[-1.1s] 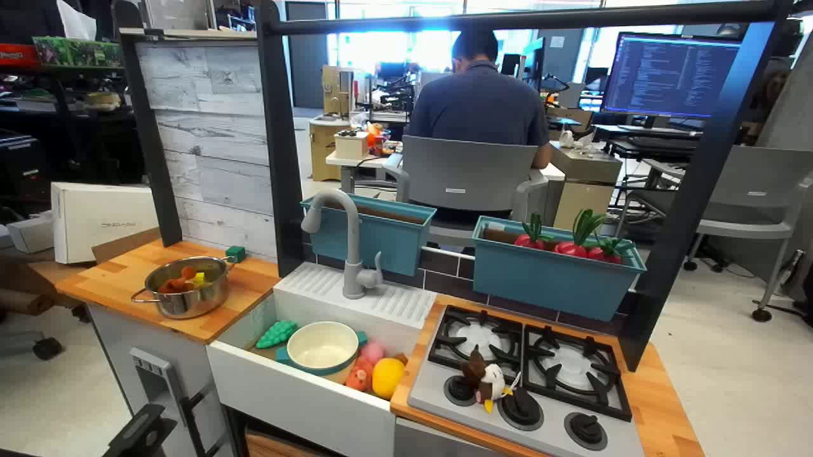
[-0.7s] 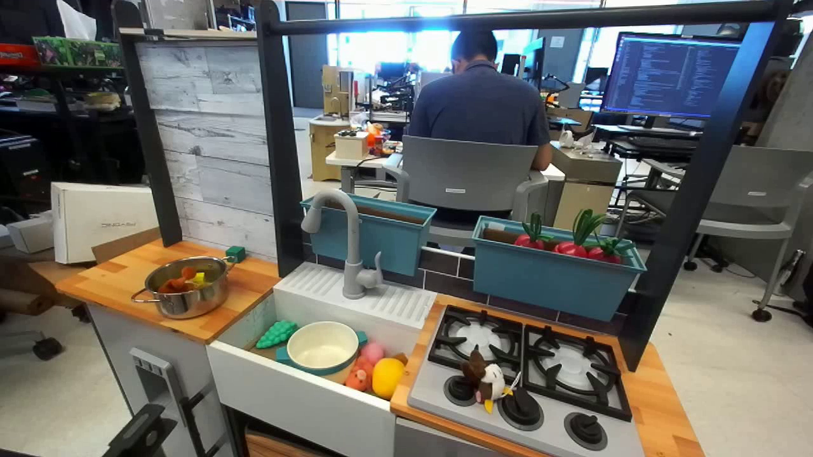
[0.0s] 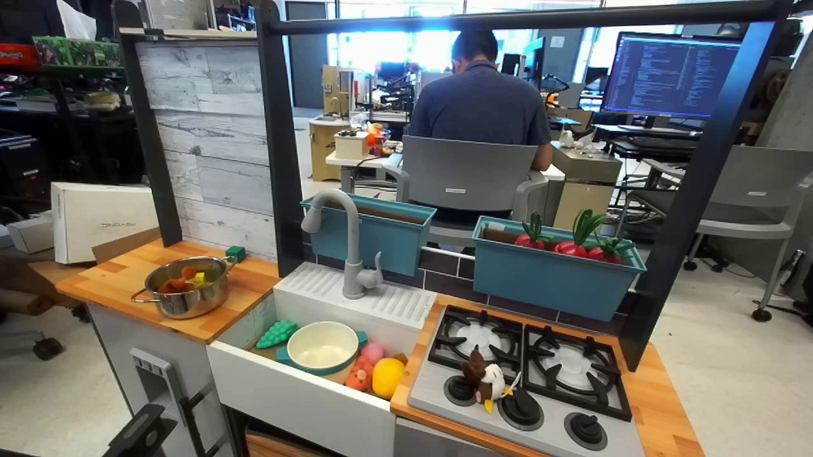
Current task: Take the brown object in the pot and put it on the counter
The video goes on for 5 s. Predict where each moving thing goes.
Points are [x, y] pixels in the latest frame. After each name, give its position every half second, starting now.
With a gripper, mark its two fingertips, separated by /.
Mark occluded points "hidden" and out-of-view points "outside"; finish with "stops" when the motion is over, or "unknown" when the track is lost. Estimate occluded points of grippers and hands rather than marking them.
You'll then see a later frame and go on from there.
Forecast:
black robot gripper: outside [9, 102]/[89, 94] [62, 176]/[130, 178] [90, 195]/[147, 201] [118, 215]/[164, 223] [146, 234]/[187, 246] [165, 247]/[202, 258] [160, 262]/[198, 272] [163, 281]/[194, 288] [173, 278]/[191, 283] [178, 266]/[188, 270]

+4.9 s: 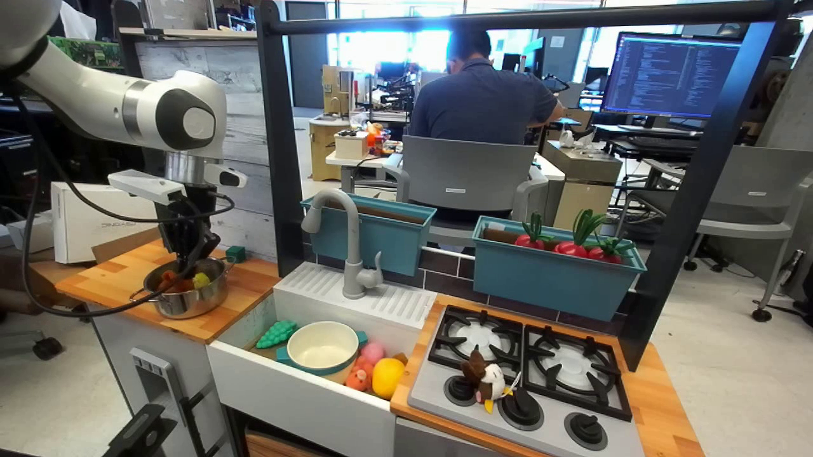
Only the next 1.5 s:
brown plush toy: [179, 278] [175, 246] [168, 227] [161, 227]
black robot gripper: [179, 270]/[188, 274] [174, 239]/[185, 243] [168, 220]/[179, 224] [163, 218]/[173, 222]

